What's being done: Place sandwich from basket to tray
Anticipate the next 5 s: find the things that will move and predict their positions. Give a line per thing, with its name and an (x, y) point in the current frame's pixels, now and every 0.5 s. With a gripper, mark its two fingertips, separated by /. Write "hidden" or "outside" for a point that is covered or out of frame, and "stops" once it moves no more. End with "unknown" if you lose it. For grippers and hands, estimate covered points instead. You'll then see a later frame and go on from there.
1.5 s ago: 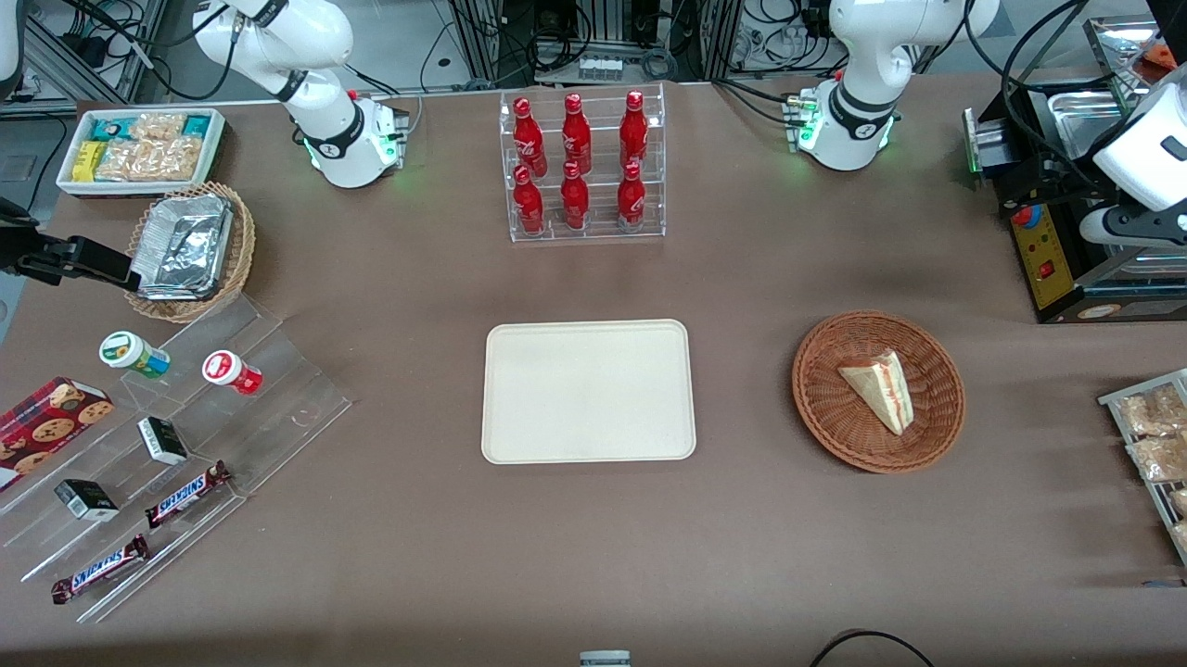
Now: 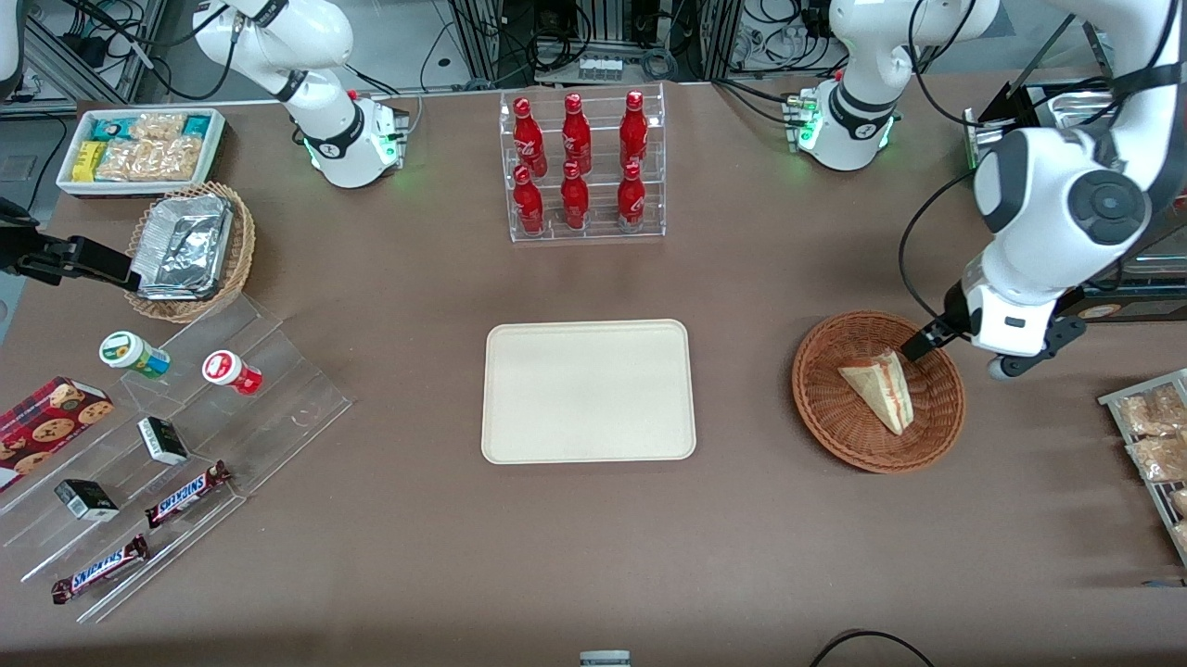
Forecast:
triangular sandwich: (881, 389) (881, 389) (881, 389) (881, 389) (881, 389) (881, 391) (844, 383) (775, 365) (706, 347) (634, 364) (598, 389)
gripper: (909, 356)/(953, 327) (871, 374)/(910, 344) (859, 375)/(898, 346) (863, 378)/(900, 348) (865, 386)/(900, 357) (870, 381)/(888, 365) (884, 371)/(892, 364) (833, 320)/(841, 315) (713, 301)/(723, 298) (618, 329)/(628, 327) (595, 359)/(605, 358)

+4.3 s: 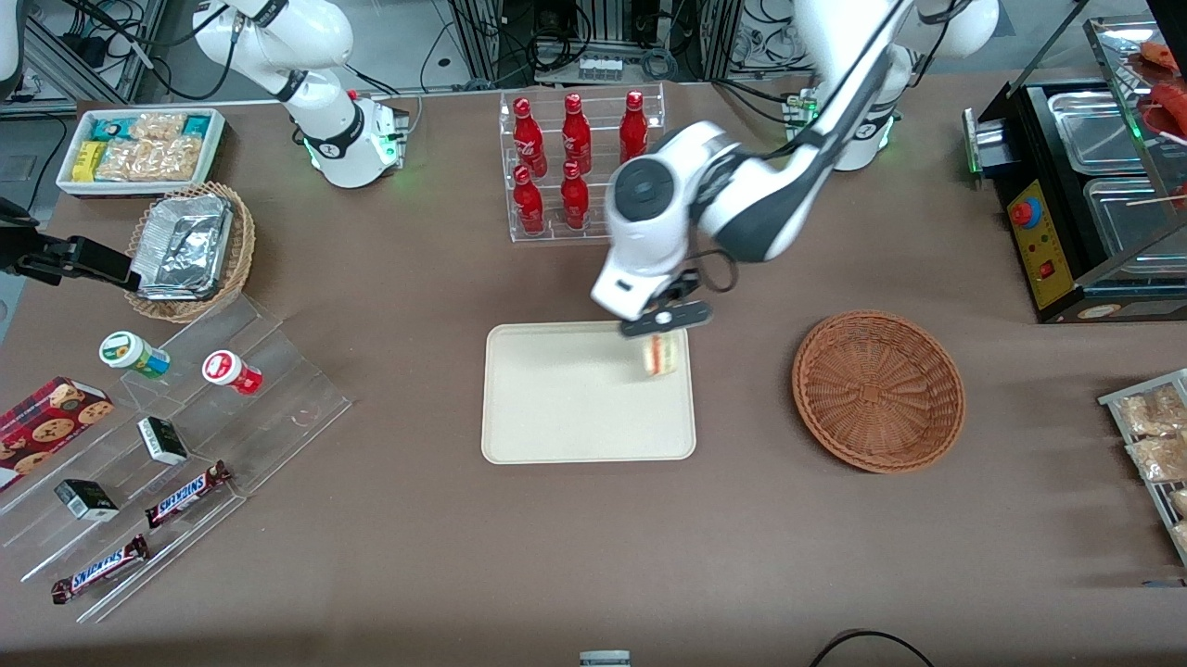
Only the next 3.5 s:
triangular sandwich: (657, 350) (604, 382) (592, 396) (589, 395) (586, 393) stops
gripper: (651, 310)/(661, 308) (601, 351)/(610, 350) (589, 367)/(599, 366) (577, 367)/(598, 365) (568, 365)/(618, 356) (624, 331)/(680, 307) (738, 291)/(802, 266) (863, 257)/(938, 245)

